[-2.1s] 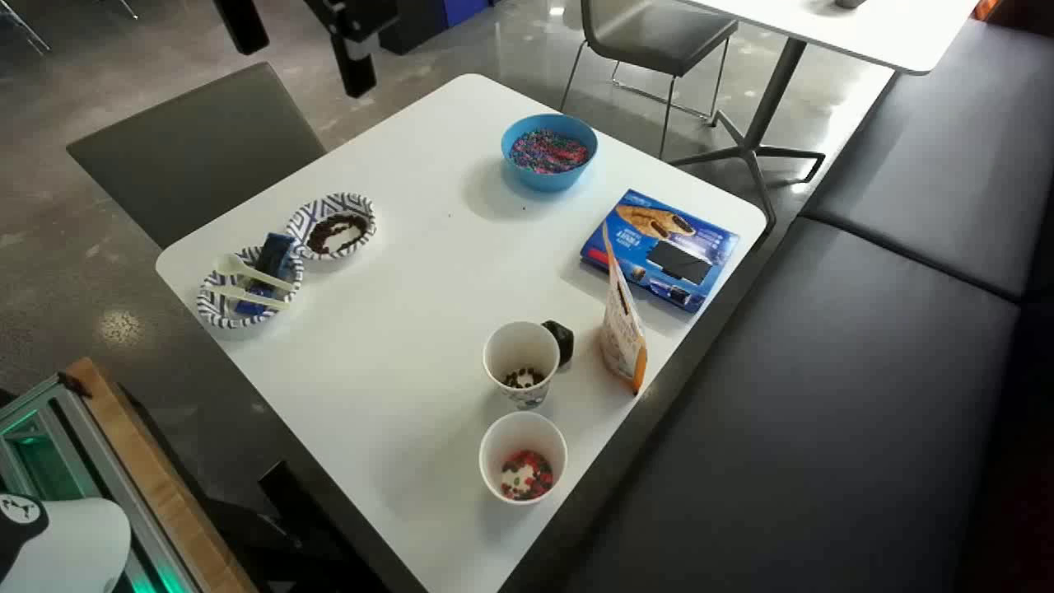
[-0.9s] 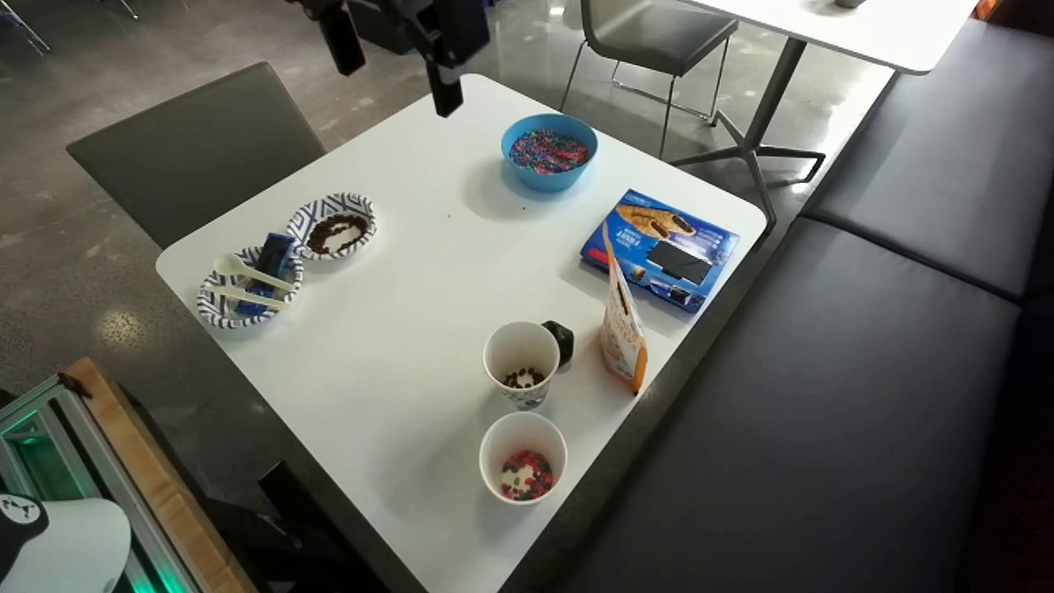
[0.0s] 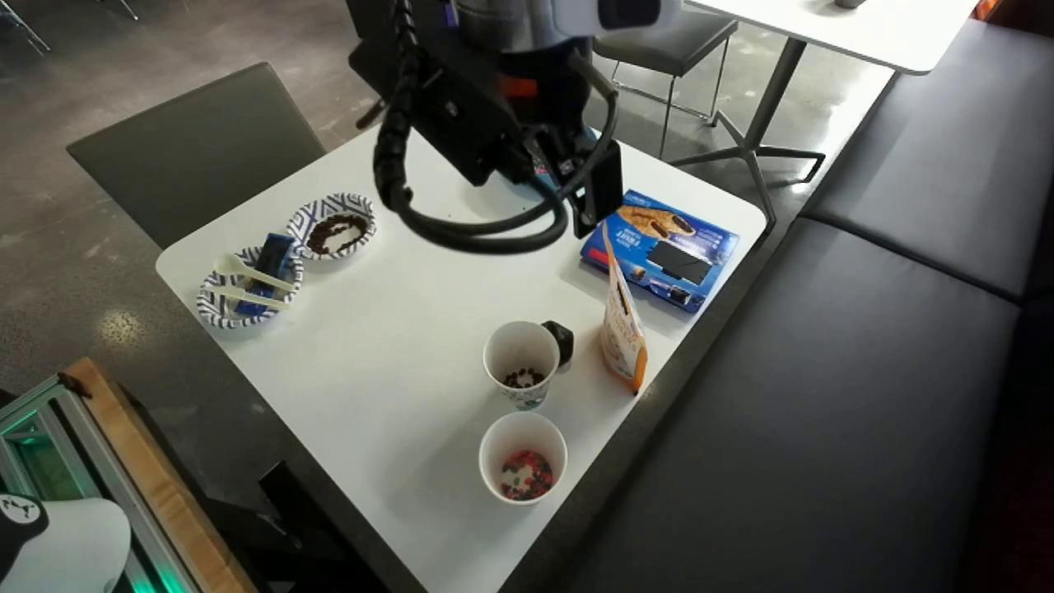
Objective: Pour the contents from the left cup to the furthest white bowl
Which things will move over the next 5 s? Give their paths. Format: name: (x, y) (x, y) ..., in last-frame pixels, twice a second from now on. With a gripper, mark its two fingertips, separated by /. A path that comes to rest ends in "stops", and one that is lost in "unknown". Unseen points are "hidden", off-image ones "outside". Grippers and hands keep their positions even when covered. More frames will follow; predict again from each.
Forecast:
patterned white paper cup: (522, 364) (522, 364) (522, 364) (522, 364) (522, 364) (522, 364) (522, 364) (524, 364) (474, 373) (367, 356) (302, 299)
gripper: (585, 231)/(527, 183) (555, 287)/(532, 223) (508, 339)/(513, 275) (494, 352)/(501, 290) (493, 355)/(500, 293) (510, 362)/(508, 303) (520, 359)/(515, 322) (521, 349)/(520, 345) (483, 360)/(483, 358) (359, 343)/(358, 342) (293, 285)/(292, 284)

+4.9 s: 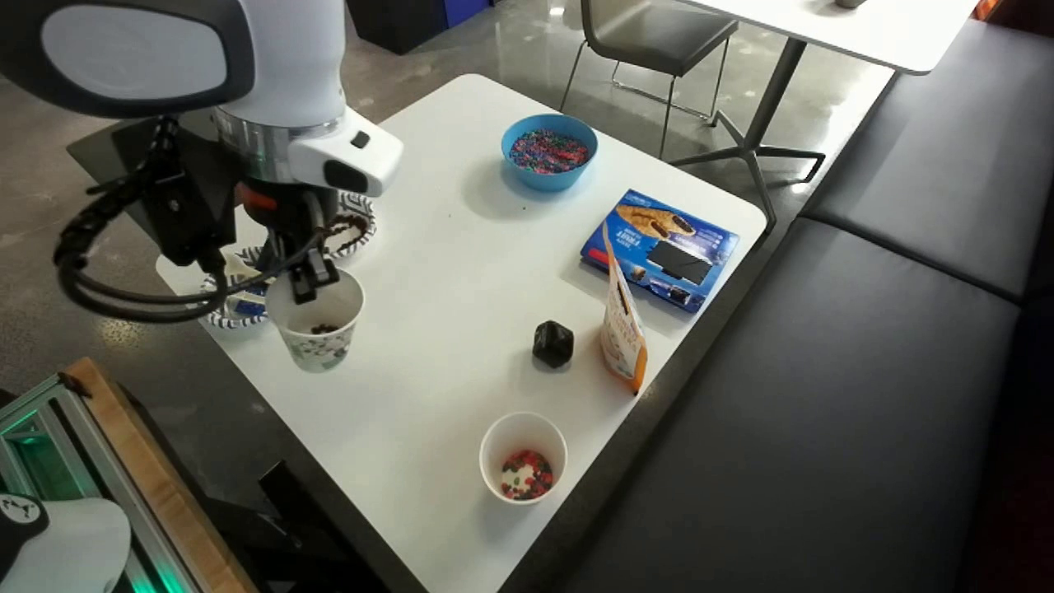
patterned white paper cup: (316, 318) (264, 248) (232, 200) (224, 186) (234, 187) (248, 190) (253, 191) (251, 185) (254, 182) (266, 179) (272, 164)
gripper: (307, 301)/(307, 300) (252, 231)/(251, 230) (220, 183)/(219, 182) (206, 159)/(205, 158) (238, 166)/(237, 165) (257, 174)/(257, 173) (258, 172)/(258, 170) (252, 162)/(252, 161) (254, 161)/(254, 160) (263, 160)/(263, 159) (275, 147)/(275, 146)

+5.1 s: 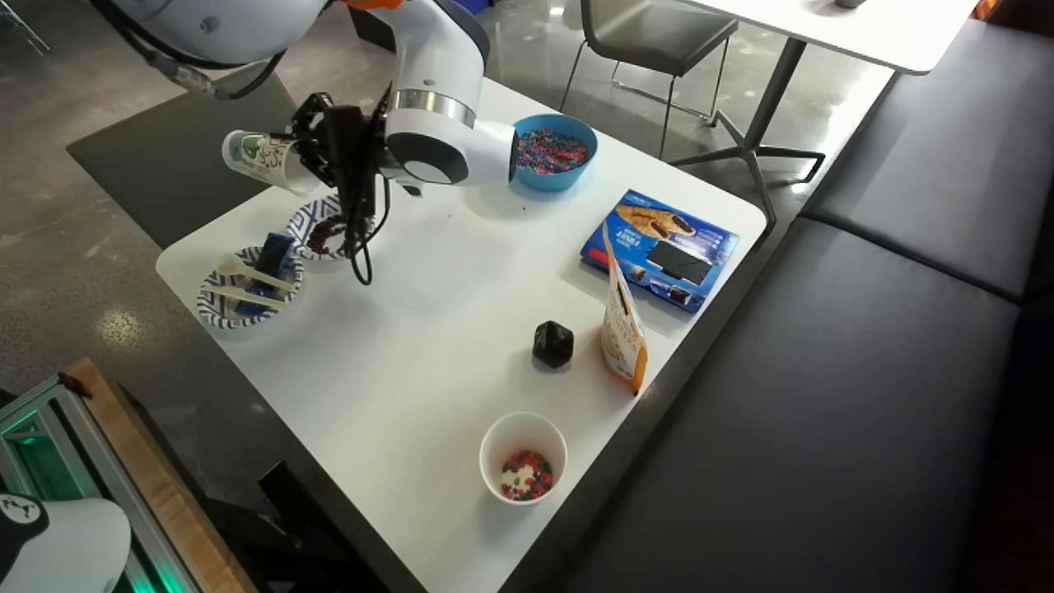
patterned white paper cup: (273, 160) (273, 155) (273, 150) (271, 145) (262, 137) (252, 130) (234, 121) (197, 90) (211, 90) (241, 87) (303, 81)
gripper: (275, 142)/(275, 141) (275, 127)/(274, 125) (281, 127)/(281, 126) (278, 124)/(278, 123) (271, 111)/(271, 110) (261, 108)/(261, 107) (236, 104)/(236, 102) (171, 59)/(170, 58) (174, 64)/(173, 62) (194, 65)/(193, 64) (269, 67)/(268, 66)

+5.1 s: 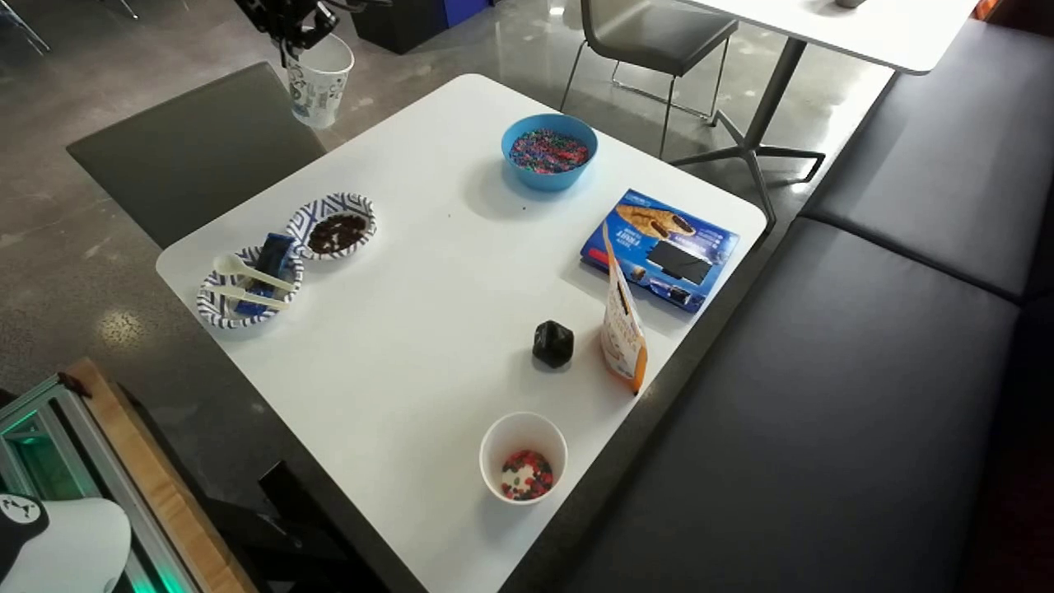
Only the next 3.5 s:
patterned white paper cup: (319, 79) (367, 95) (414, 112) (458, 128) (458, 151) (458, 163) stops
gripper: (292, 68)/(291, 67) (383, 80)/(382, 80) (441, 107)/(440, 108) (441, 131)/(441, 131) (439, 152)/(432, 153) (431, 124)/(397, 129) (406, 63)/(355, 72) (368, 35)/(308, 33)

